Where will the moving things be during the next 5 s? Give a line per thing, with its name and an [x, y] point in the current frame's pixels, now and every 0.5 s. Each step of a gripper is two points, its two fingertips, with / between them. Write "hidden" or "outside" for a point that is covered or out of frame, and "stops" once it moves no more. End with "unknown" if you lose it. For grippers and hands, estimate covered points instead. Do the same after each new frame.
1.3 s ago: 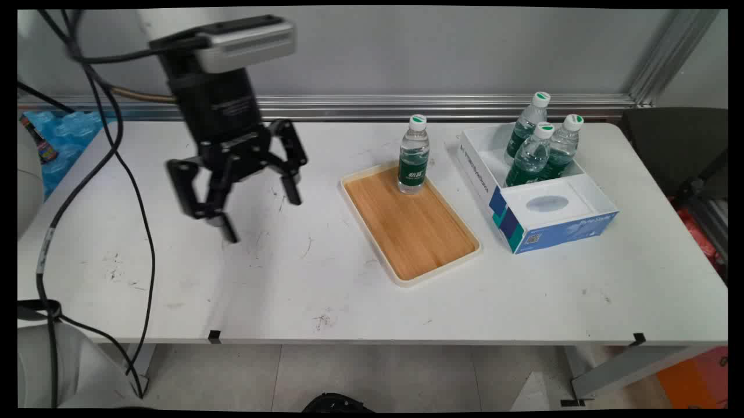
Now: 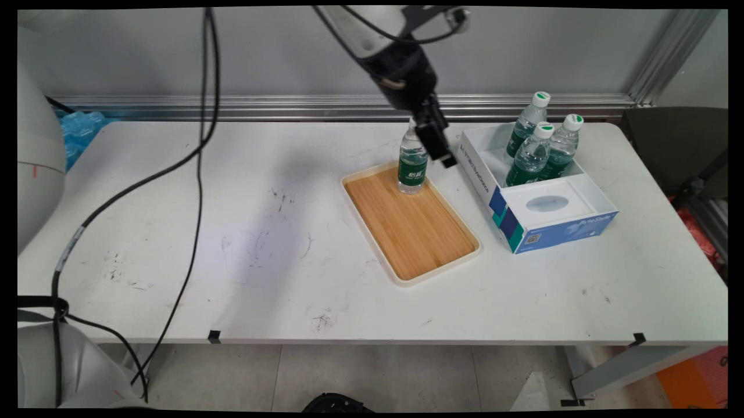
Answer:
water bottle with green label: [529, 160] [529, 160] [529, 160] [529, 160] [529, 160] [528, 160] [528, 150] [530, 129] [516, 124] [479, 143] [451, 163]
robot gripper: [450, 165]/[439, 129] [479, 166]/[467, 131] [509, 167]/[494, 133] [534, 168]/[518, 135] [541, 171]/[526, 139] [544, 170]/[532, 145] [543, 160]/[535, 142] [545, 139]/[536, 121] [529, 134]/[520, 117] [488, 154]/[481, 135] [458, 174]/[452, 155]

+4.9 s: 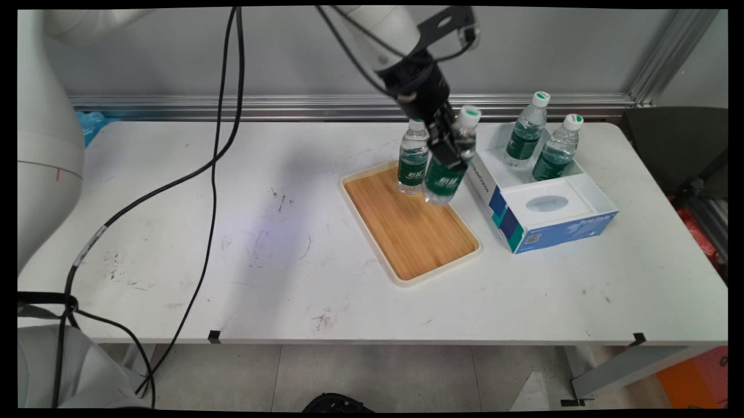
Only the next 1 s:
water bottle with green label: [451, 157] [451, 180] [451, 203]
robot gripper: [458, 168]/[452, 149] [457, 191]/[452, 171] [457, 214]/[452, 193]

